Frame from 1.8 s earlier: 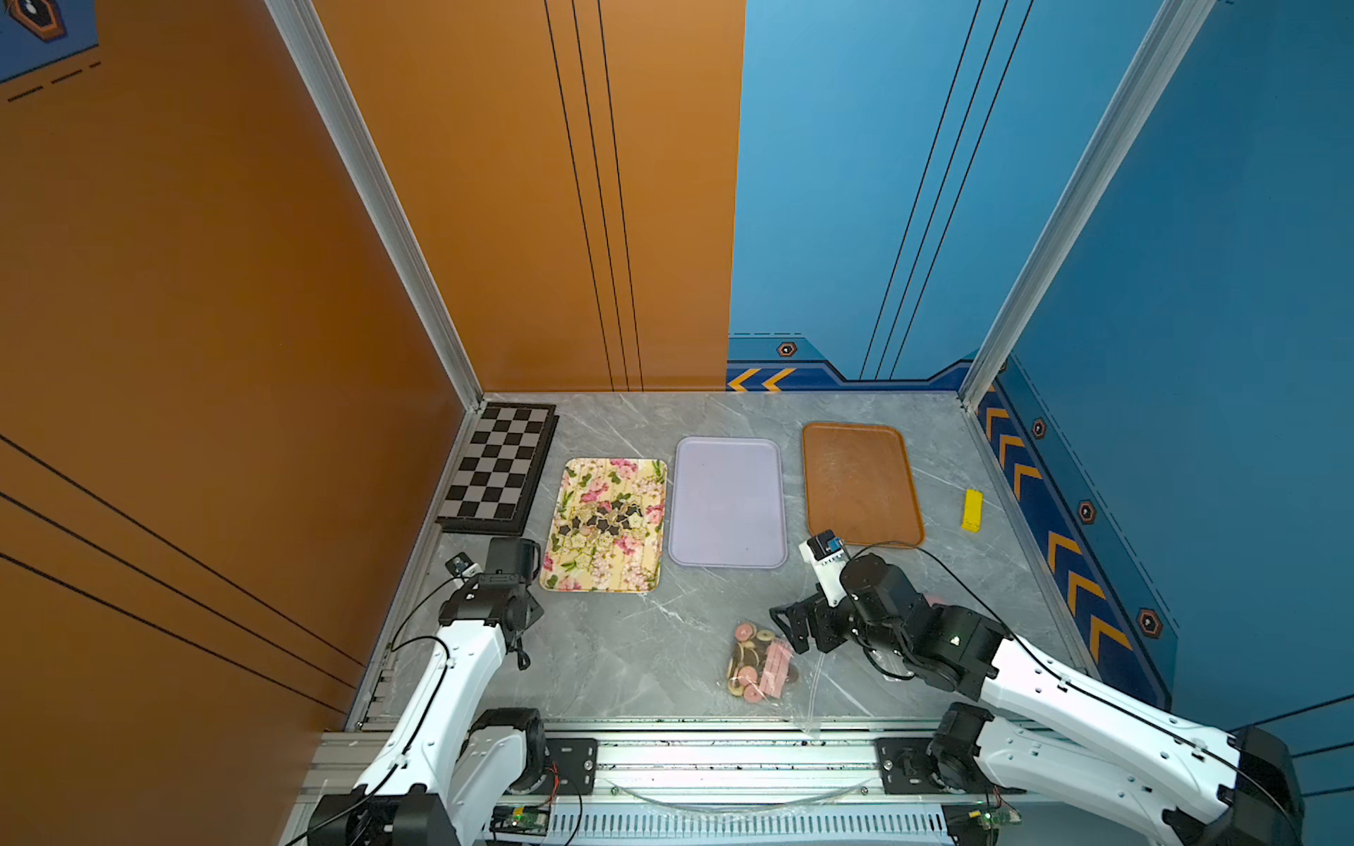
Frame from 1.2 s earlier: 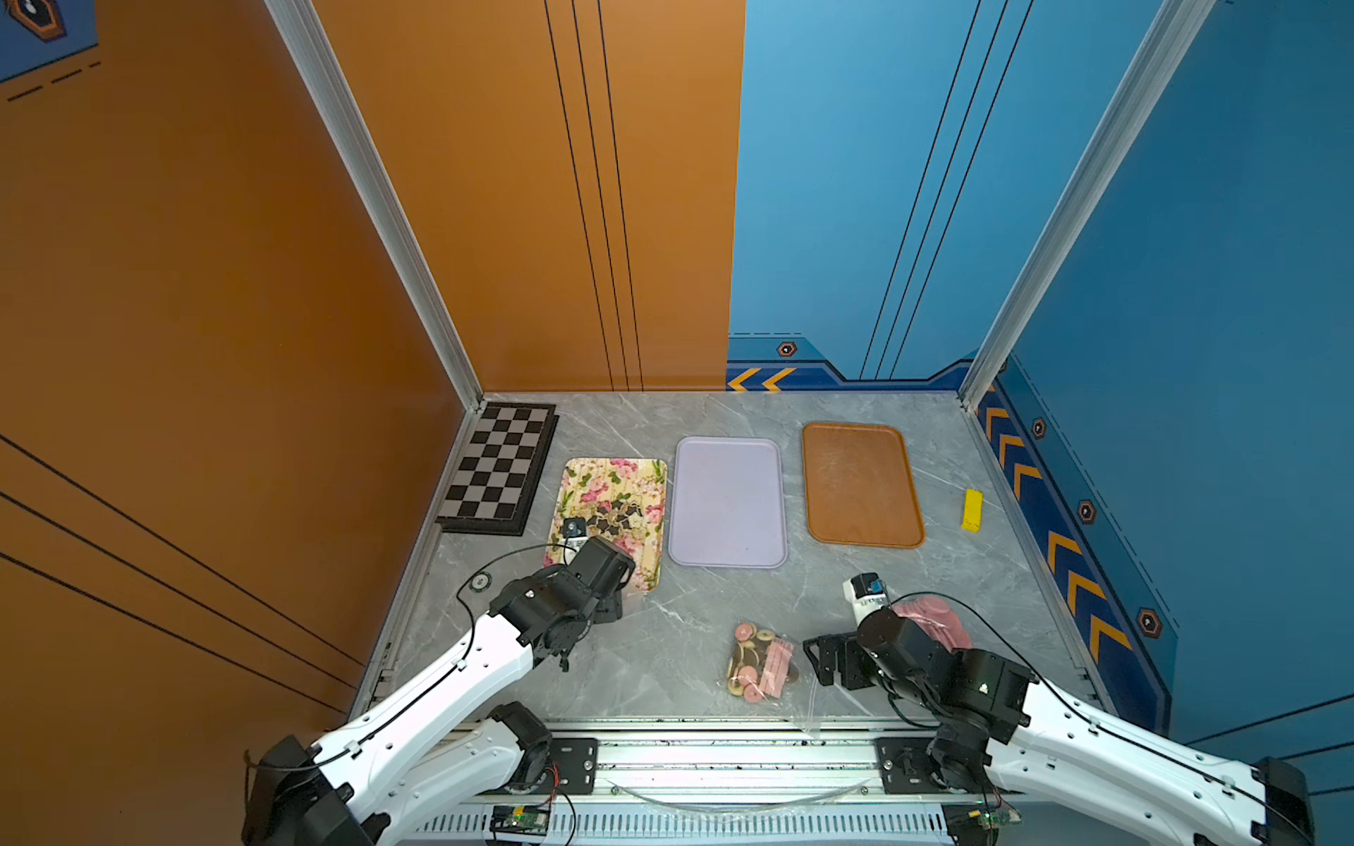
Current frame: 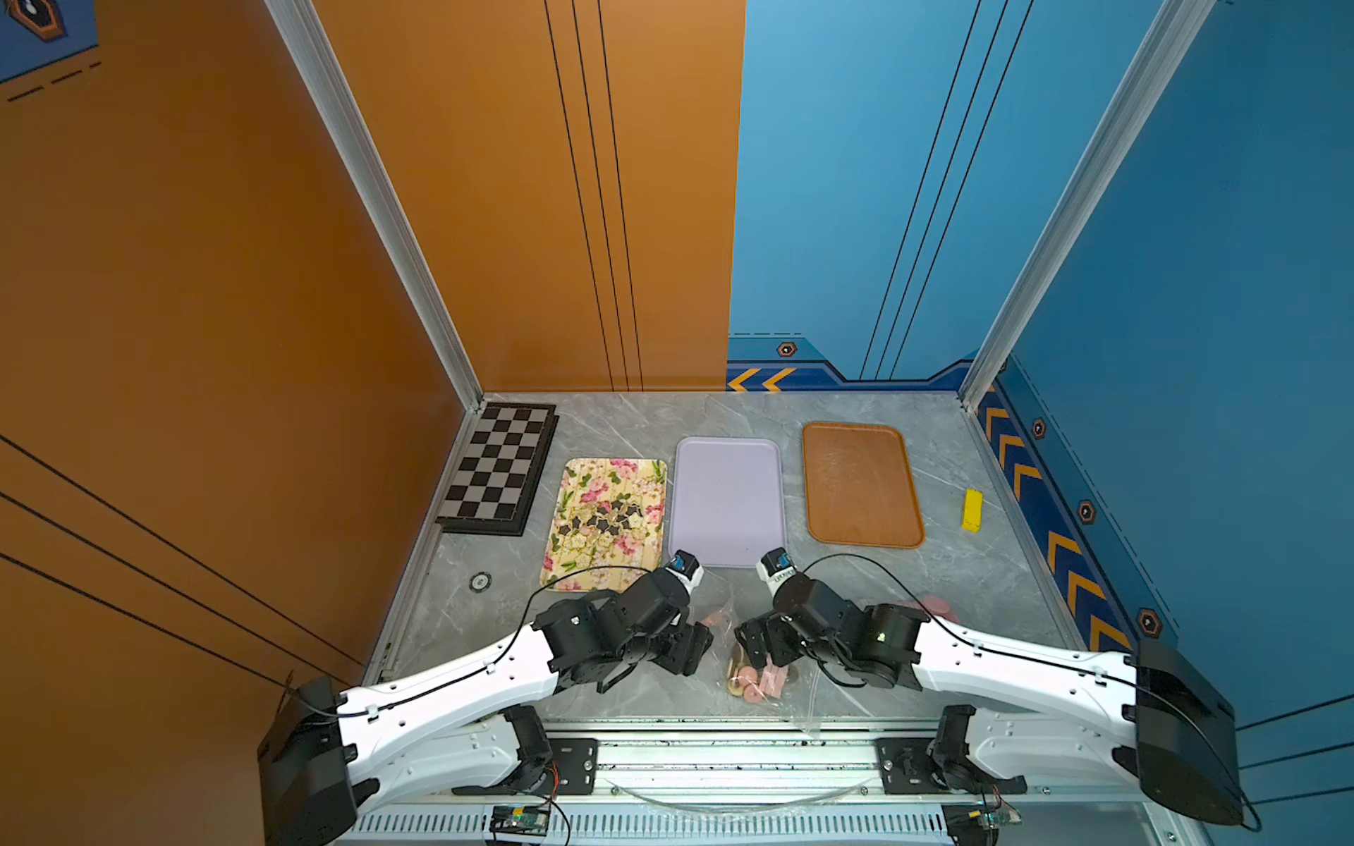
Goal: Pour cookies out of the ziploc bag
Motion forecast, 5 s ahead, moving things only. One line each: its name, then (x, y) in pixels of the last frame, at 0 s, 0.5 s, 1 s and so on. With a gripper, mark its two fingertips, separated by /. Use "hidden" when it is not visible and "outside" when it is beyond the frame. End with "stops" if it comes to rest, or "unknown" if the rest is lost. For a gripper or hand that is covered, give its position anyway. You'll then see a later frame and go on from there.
empty clear ziploc bag: (707, 622) (686, 611) stops
robot's left gripper: (675, 622)/(711, 641) (657, 605)/(691, 619) (671, 598)/(705, 614) (724, 644)/(755, 673) (734, 642)/(766, 671) (735, 637)/(767, 665) (735, 636)/(767, 665) (740, 668)/(758, 716) (774, 680)/(766, 726) (785, 708)/(769, 749) (788, 706)/(771, 743)
robot's right gripper: (738, 633)/(785, 610) (693, 624)/(736, 601) (733, 609)/(779, 585) (806, 650)/(855, 643) (819, 666)/(858, 665) (804, 658)/(824, 657) (818, 659)/(819, 659) (812, 647)/(843, 649) (820, 614)/(851, 623) stops

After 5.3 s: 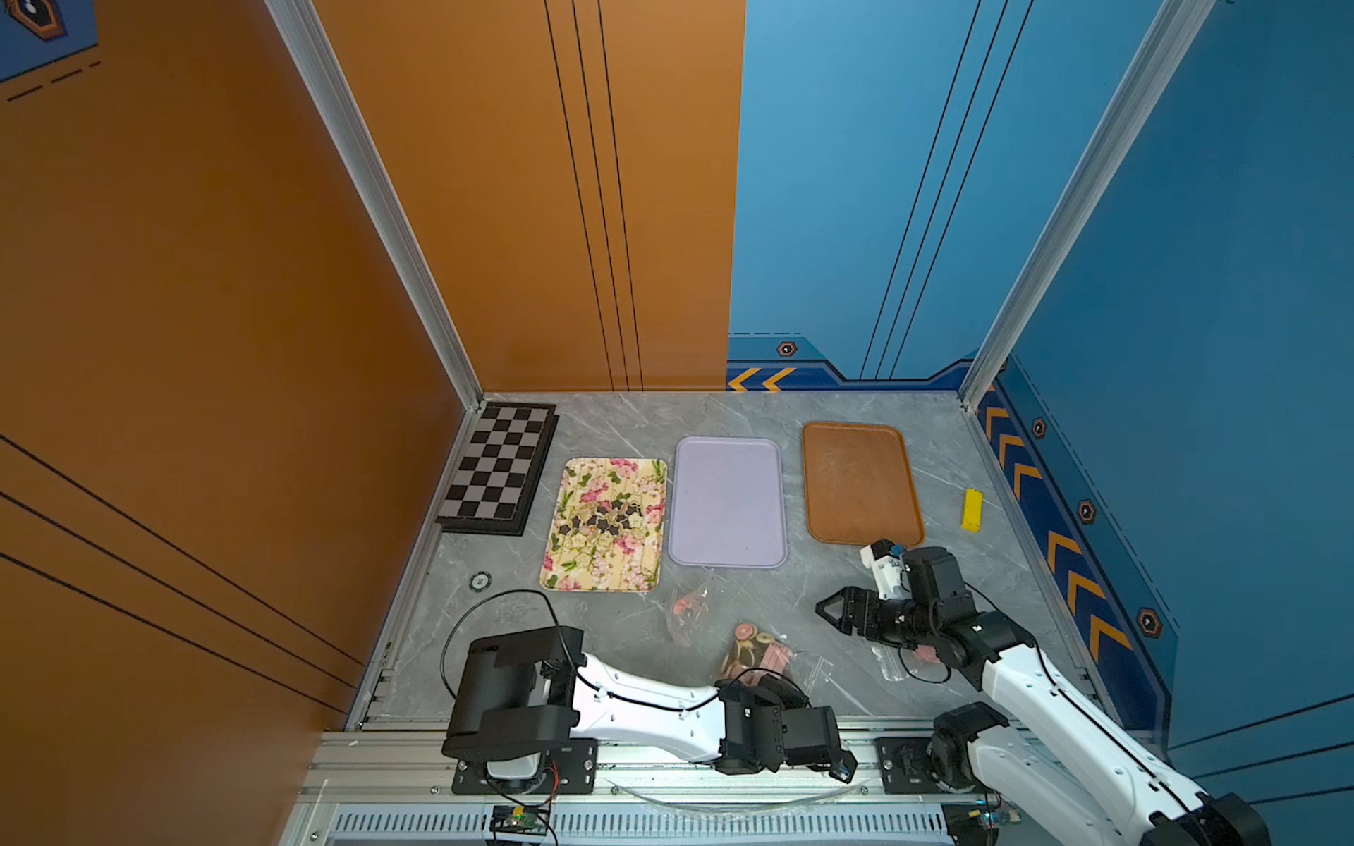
ziploc bag of mixed cookies: (762, 660) (764, 658) (764, 649) (764, 641) (763, 634) (756, 634) (750, 633) (745, 632) stops
empty clear ziploc bag: (679, 609) (679, 609) (679, 609) (679, 609) (675, 608) (657, 605) (639, 601) (624, 599) (628, 603) hidden hidden
robot's left gripper: (792, 691)/(779, 722) (792, 695)/(791, 696) (798, 652)/(798, 652) (785, 609)/(785, 610) (747, 603)/(753, 609) (713, 538)/(738, 553) (704, 587)/(725, 596) (718, 595)/(720, 596) (746, 586)/(747, 586) (759, 591)/(759, 592) (761, 592)/(762, 592)
robot's right gripper: (817, 609)/(847, 618) (814, 600)/(844, 610) (816, 580)/(844, 587) (826, 567)/(853, 569) (795, 605)/(822, 598) (795, 602)/(824, 595) (796, 604)/(825, 597) (794, 606)/(824, 599) (772, 619)/(804, 600) (756, 609)/(787, 586) (747, 613)/(769, 592)

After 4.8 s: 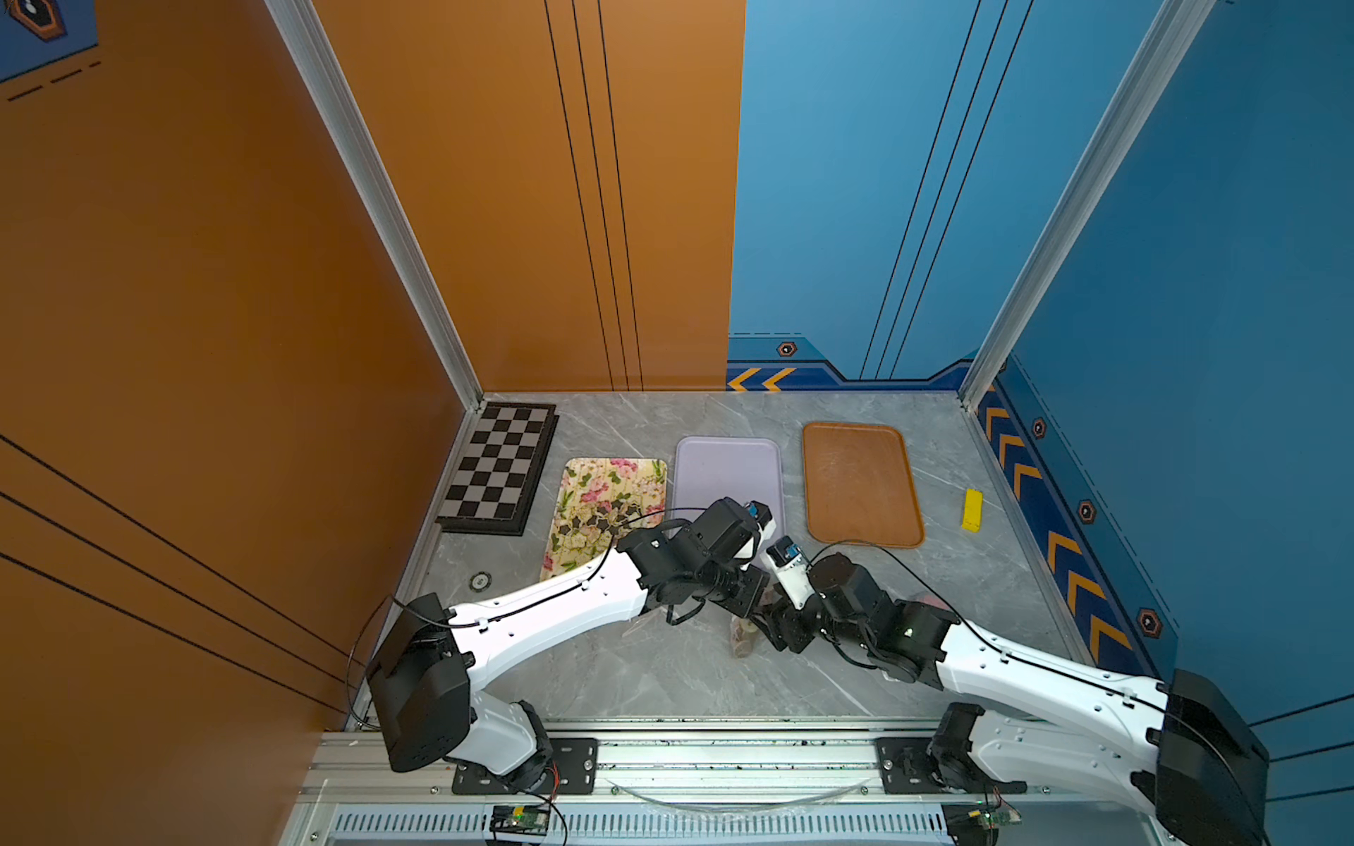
ziploc bag of mixed cookies: (745, 624) (741, 620) (745, 620) (736, 614) stops
robot's left gripper: (761, 591)/(761, 591) (760, 590)/(760, 590) (746, 584)/(748, 586) (708, 571)/(724, 577) (670, 574)/(687, 576) (675, 566)/(692, 569) (671, 564)/(690, 566) (671, 576)/(688, 577) (688, 578)/(689, 578) (712, 574)/(713, 574) (712, 576)/(712, 576)
robot's right gripper: (748, 613)/(775, 589) (753, 605)/(756, 602) (764, 603)/(766, 602) (759, 614)/(776, 597) (755, 617)/(777, 597) (752, 621)/(777, 598) (751, 623)/(776, 598) (749, 626)/(773, 600) (747, 629)/(772, 603) (726, 621)/(753, 590) (714, 607)/(730, 589)

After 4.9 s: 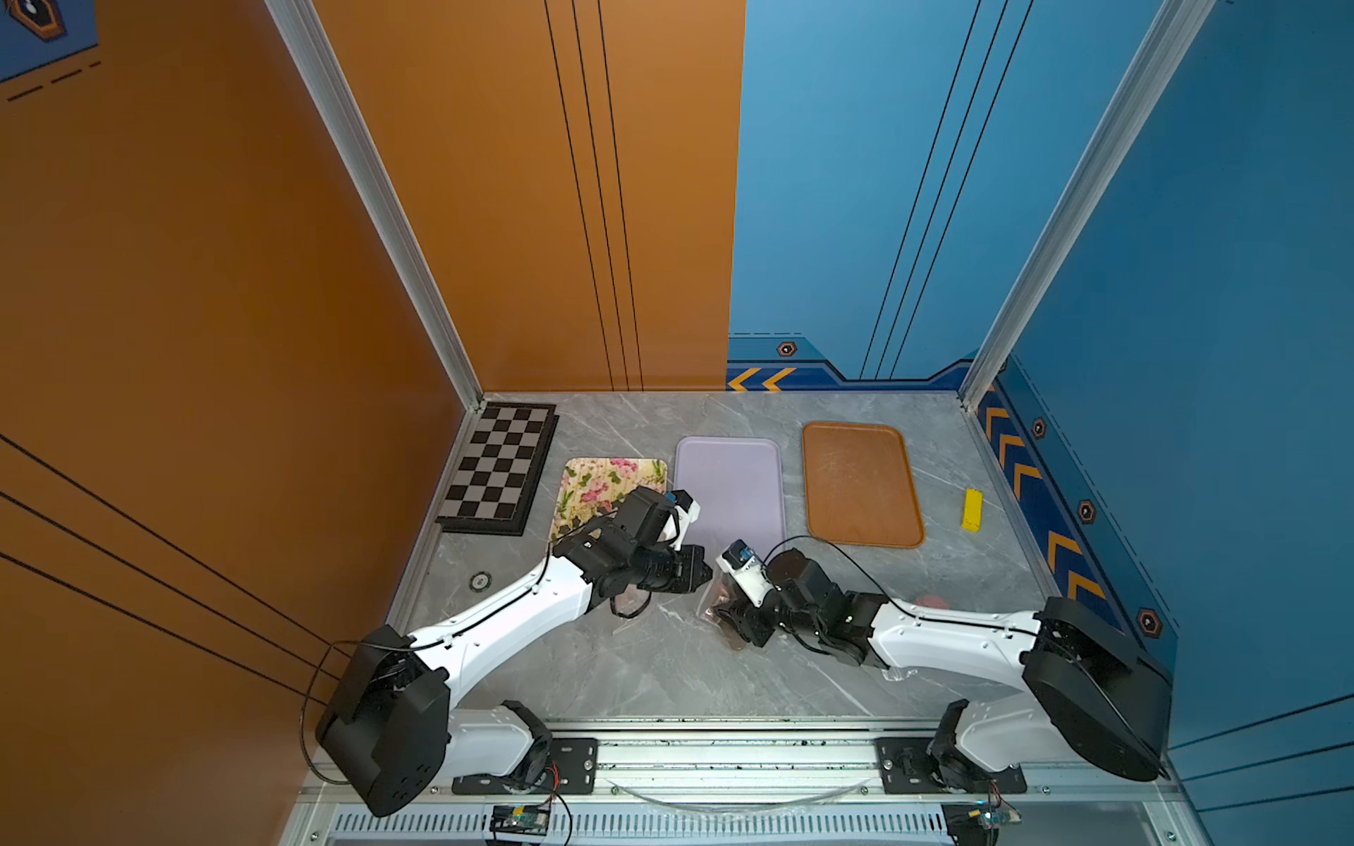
ziploc bag of mixed cookies: (730, 611) (729, 611) (728, 611) (731, 614) (735, 617) (737, 618) (741, 620) (749, 605) (762, 613) stops
robot's left gripper: (711, 575)/(712, 575) (712, 577)/(712, 577) (682, 567)/(703, 571) (688, 604)/(710, 614) (708, 597)/(731, 611) (708, 601)/(728, 614) (724, 599)/(727, 601) (716, 592)/(717, 592) (717, 598)/(736, 613) (733, 600)/(753, 621) (746, 609)/(752, 617)
robot's right gripper: (715, 610)/(732, 590) (715, 593)/(716, 592) (733, 596)/(734, 595) (730, 596)/(731, 595) (730, 597)/(731, 596) (733, 595)/(734, 594) (732, 595)/(733, 594) (752, 583)/(753, 582) (758, 596)/(759, 595) (753, 600)/(753, 599) (748, 605)/(749, 605)

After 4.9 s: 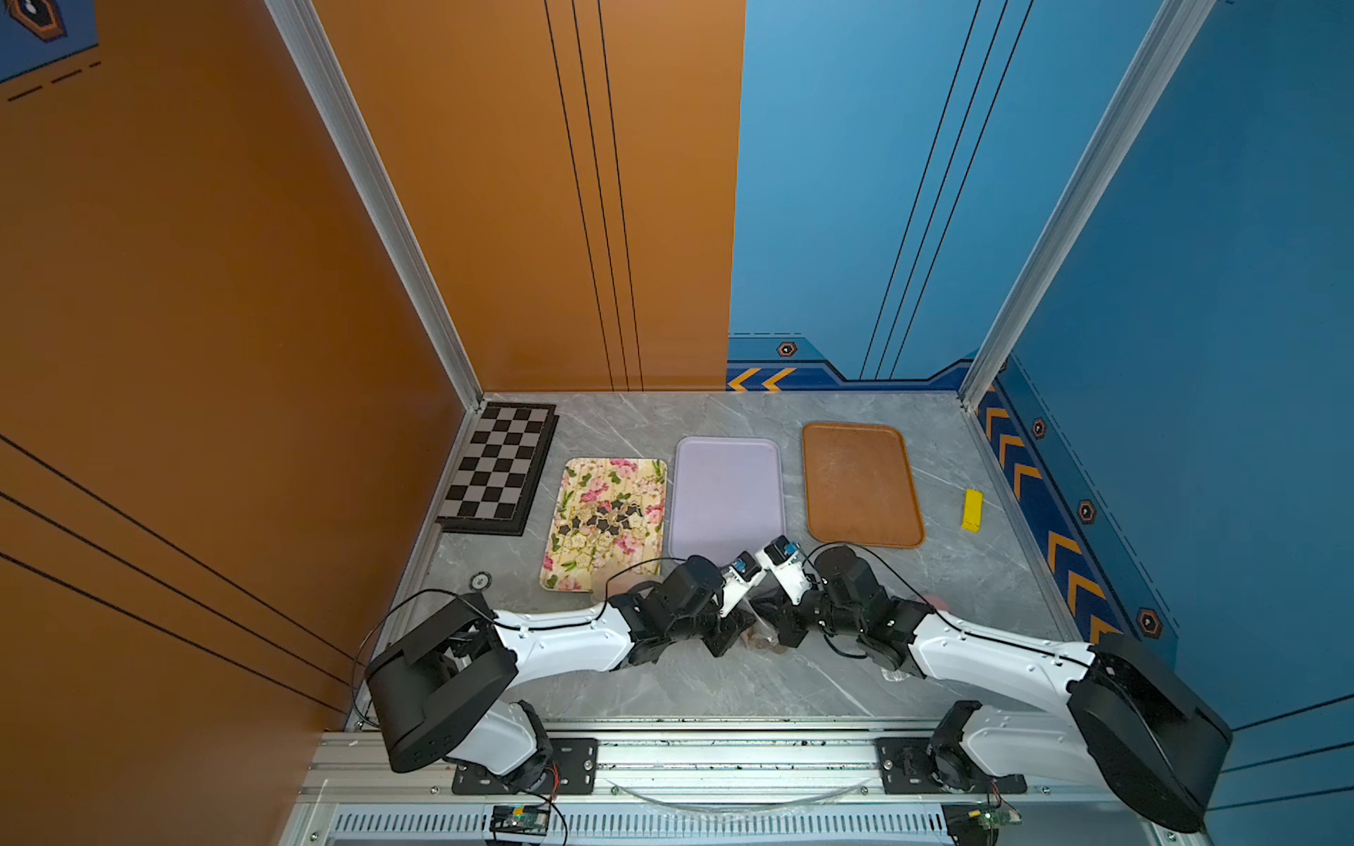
ziploc bag of mixed cookies: (764, 624) (760, 615) (759, 608) (758, 602) (741, 602) (725, 608) (722, 610) (717, 601) (711, 568) (711, 544) (715, 529)
robot's left gripper: (744, 607)/(755, 620) (738, 607)/(738, 608) (737, 599)/(737, 600) (728, 596)/(728, 596) (721, 594)/(722, 594) (718, 596)/(718, 597) (717, 596)/(717, 597) (709, 587)/(709, 587) (689, 561)/(707, 573) (678, 560)/(694, 567) (677, 563)/(693, 570)
robot's right gripper: (749, 605)/(749, 605) (755, 595)/(756, 594) (773, 585)/(775, 584) (791, 576)/(792, 576) (779, 575)/(801, 566) (747, 604)/(771, 578) (723, 598)/(733, 586) (723, 579)/(724, 578) (719, 527)/(719, 526) (724, 507)/(725, 507) (723, 493)/(738, 484)

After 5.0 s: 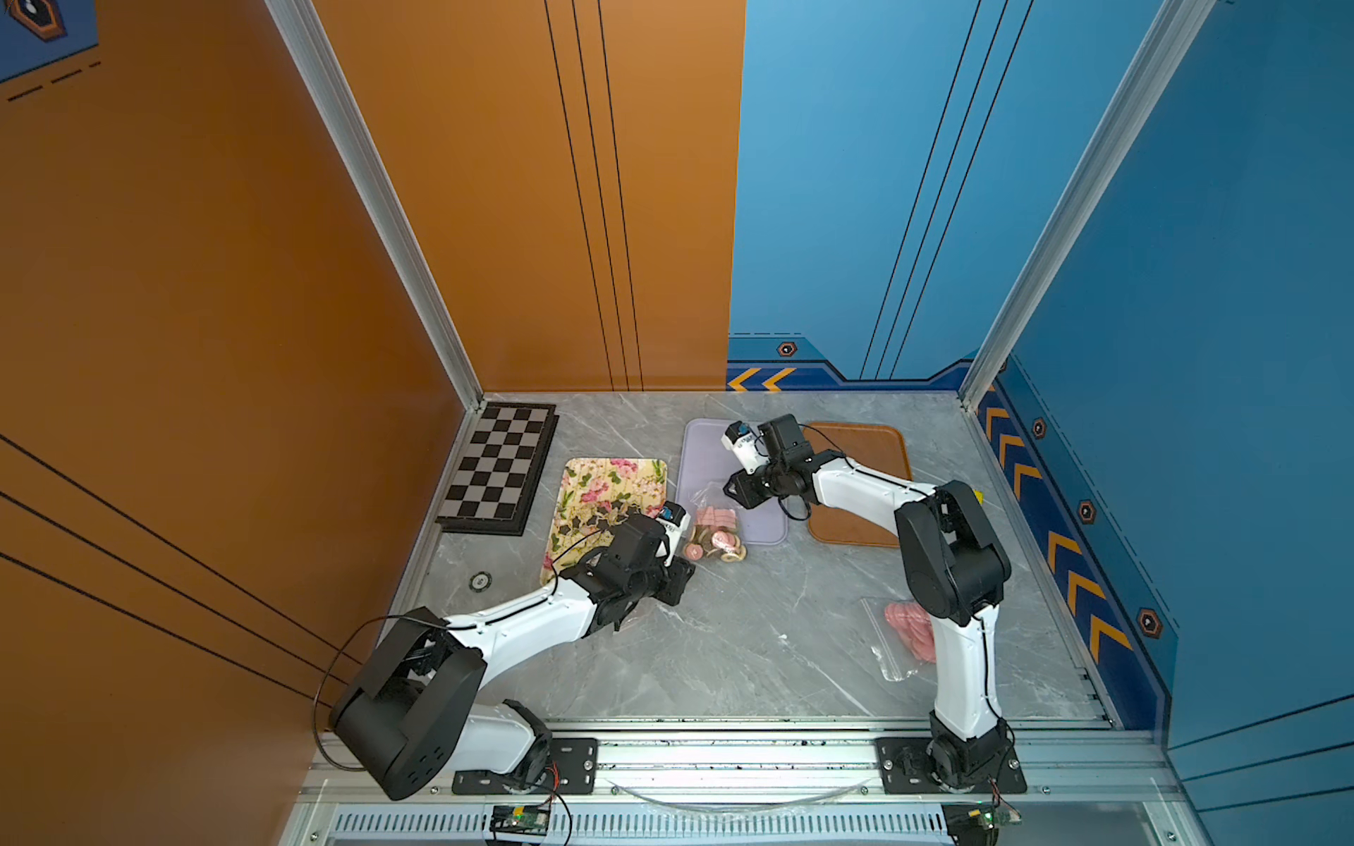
lavender tray: (732, 480) (732, 480) (732, 480) (732, 480) (732, 480) (734, 476) (734, 476) (733, 484) (736, 508) stops
robot's left gripper: (677, 563)/(693, 570) (673, 559)/(687, 564) (675, 556)/(687, 560) (682, 559)/(687, 561) (687, 555)/(688, 555) (702, 507)/(702, 507) (707, 513)/(707, 513) (698, 535)/(698, 535) (713, 577)/(713, 577) (715, 557)/(716, 558) (714, 515)/(715, 515)
robot's right gripper: (724, 490)/(736, 484) (741, 508)/(771, 495) (740, 561)/(763, 551) (740, 564)/(748, 561) (740, 560)/(741, 560) (738, 519)/(739, 519) (748, 514)/(749, 514) (750, 538)/(751, 538) (759, 569)/(760, 569) (766, 558)/(767, 558) (761, 516)/(762, 516)

